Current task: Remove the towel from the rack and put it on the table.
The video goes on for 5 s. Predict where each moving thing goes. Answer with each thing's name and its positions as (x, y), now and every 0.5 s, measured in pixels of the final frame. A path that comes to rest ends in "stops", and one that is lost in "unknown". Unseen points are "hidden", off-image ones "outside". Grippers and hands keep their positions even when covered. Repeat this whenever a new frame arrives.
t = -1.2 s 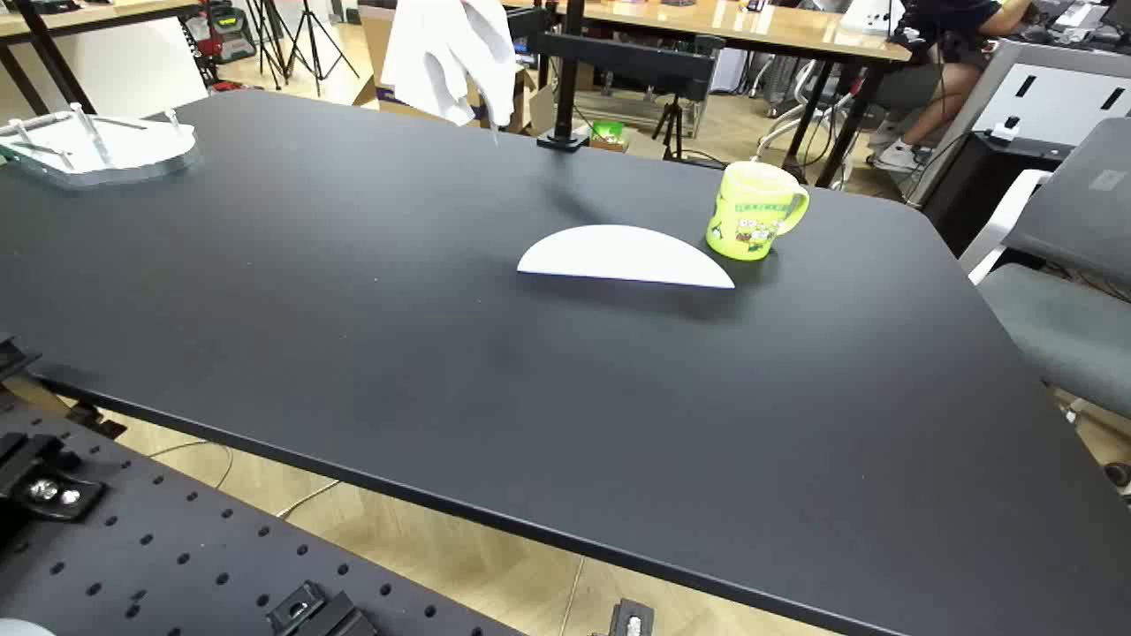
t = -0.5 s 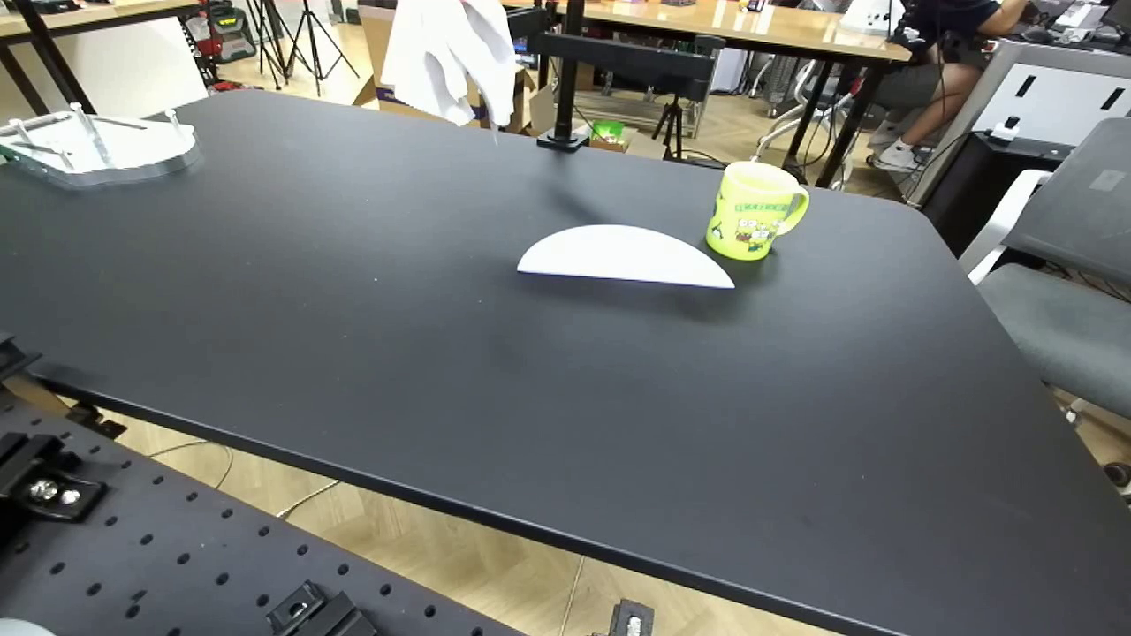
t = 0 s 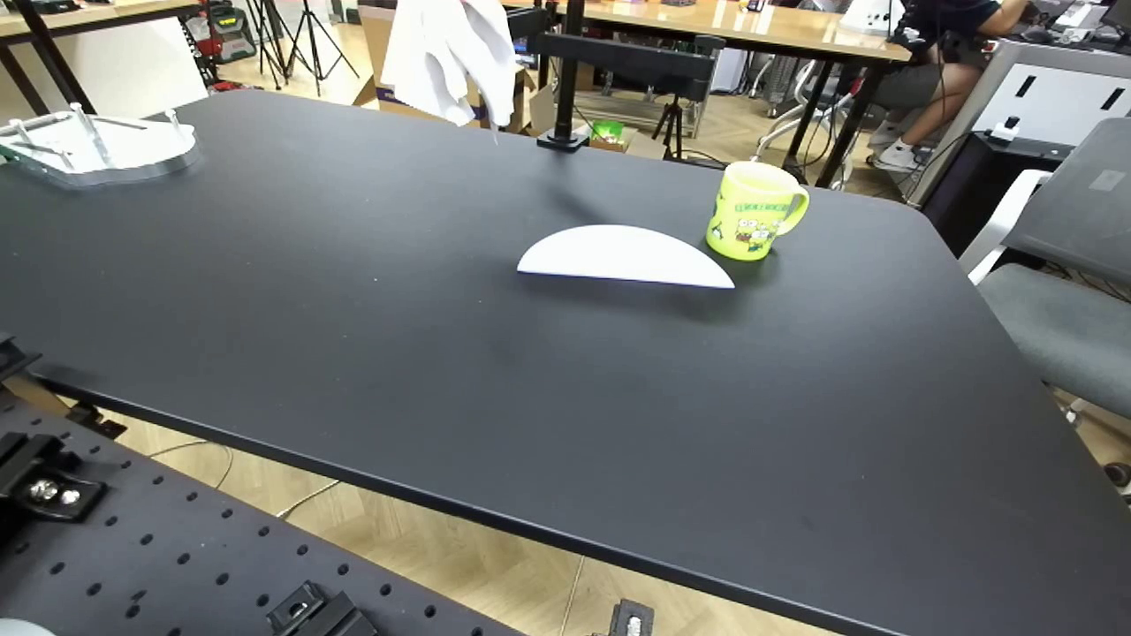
white towel: (449, 46) (449, 46) (450, 45) (449, 41) (445, 33) (440, 25) (523, 8) (583, 44) (628, 99) (637, 181) (626, 325)

